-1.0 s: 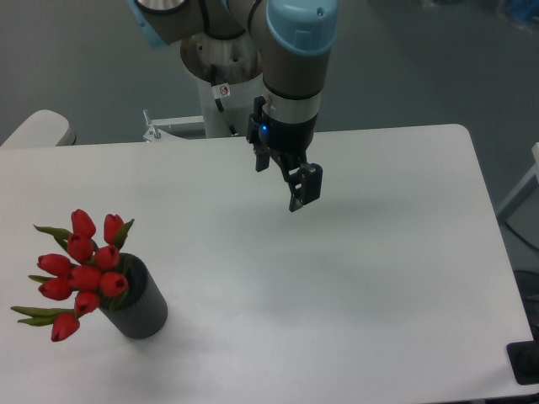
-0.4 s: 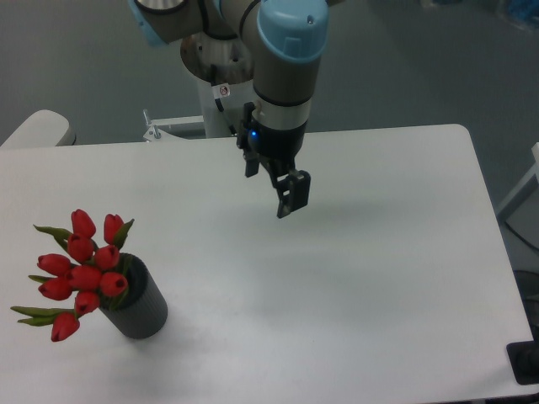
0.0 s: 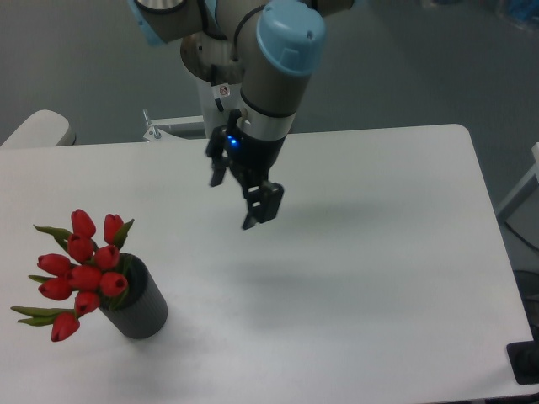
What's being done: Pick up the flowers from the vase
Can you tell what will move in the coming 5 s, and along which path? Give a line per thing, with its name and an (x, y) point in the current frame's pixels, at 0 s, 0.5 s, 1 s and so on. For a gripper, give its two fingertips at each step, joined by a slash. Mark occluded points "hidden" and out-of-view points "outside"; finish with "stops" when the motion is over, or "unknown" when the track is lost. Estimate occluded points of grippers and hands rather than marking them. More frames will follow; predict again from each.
red tulip bouquet: (83, 274) (83, 274) (83, 274) (83, 274) (83, 274) (83, 274) (81, 274) (80, 272) (77, 268) (74, 262) (72, 248)
gripper: (250, 225)/(219, 186) (185, 234)/(154, 190) (156, 259)/(123, 214) (136, 285)/(104, 240) (131, 287)/(104, 241) (130, 288)/(104, 243) (122, 293)/(97, 246) (114, 293)/(94, 254) (107, 284)/(97, 265) (104, 281)/(95, 265) (102, 263)/(90, 246)

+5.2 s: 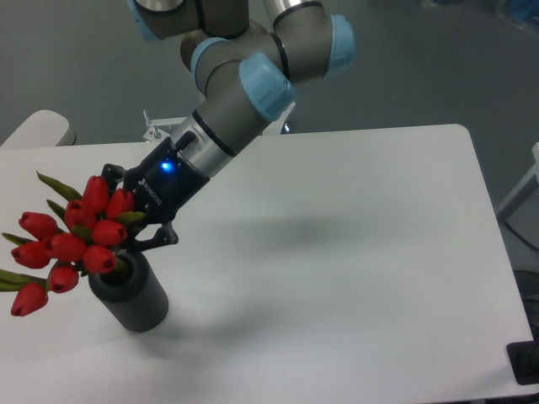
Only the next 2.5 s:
red tulip bouquet: (72, 242) (69, 212) (137, 202) (194, 213) (251, 223) (308, 234)
gripper: (100, 260)/(87, 242) (95, 236)/(78, 218) (154, 225)/(135, 207) (260, 261)/(241, 246) (295, 259)/(275, 246) (312, 252)/(292, 240)

